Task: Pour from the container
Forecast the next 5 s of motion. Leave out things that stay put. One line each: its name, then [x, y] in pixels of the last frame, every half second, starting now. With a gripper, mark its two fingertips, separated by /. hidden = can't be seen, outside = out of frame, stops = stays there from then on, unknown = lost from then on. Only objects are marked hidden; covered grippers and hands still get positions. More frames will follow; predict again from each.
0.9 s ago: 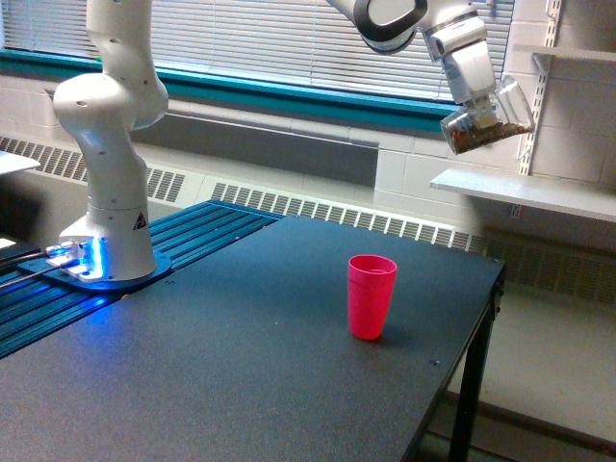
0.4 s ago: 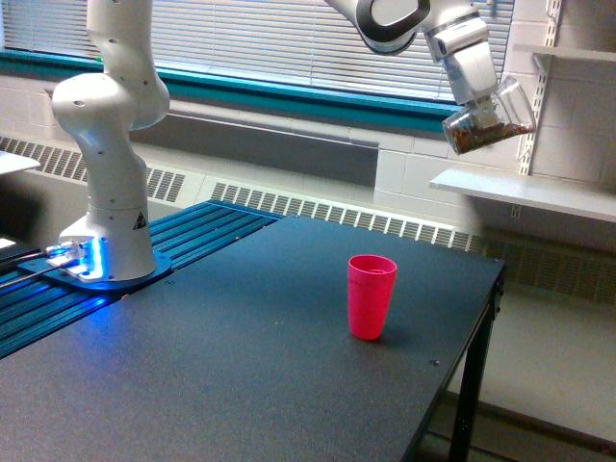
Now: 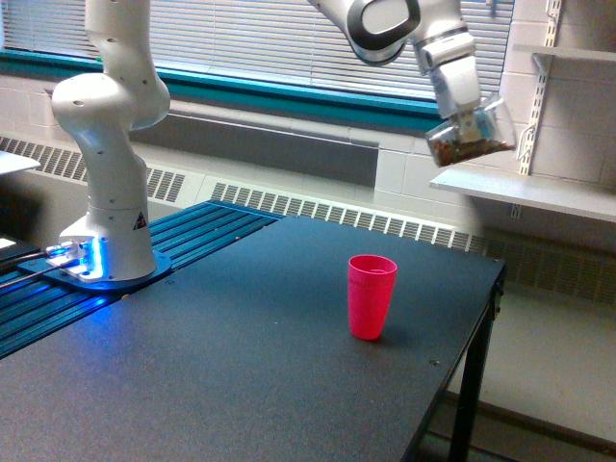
clear plastic jar: [472, 132] [431, 142] [390, 160] [363, 174] [340, 188] [331, 201] [323, 213] [322, 220] stops
pile of almonds: [466, 151] [426, 161] [385, 177] [359, 190] [336, 203] [328, 214] [319, 226] [318, 232] [321, 233] stops
gripper: [469, 143]/[468, 143] [428, 154]/[427, 154] [391, 168]/[391, 168] [361, 183]/[361, 183] [338, 196]/[339, 196] [327, 206]/[328, 205] [319, 220]/[320, 219] [322, 225]/[323, 224] [324, 227]/[325, 226] [326, 227]/[326, 227] [321, 229]/[321, 228]

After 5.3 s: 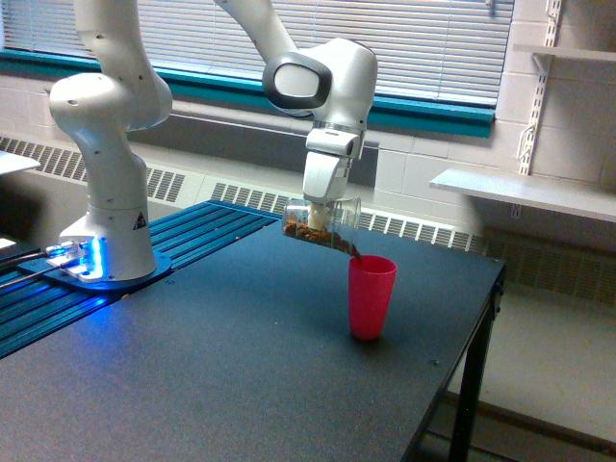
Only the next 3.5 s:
pile of almonds: [320, 237] [321, 239] [321, 240] [323, 243] [325, 247] [330, 251] hidden hidden

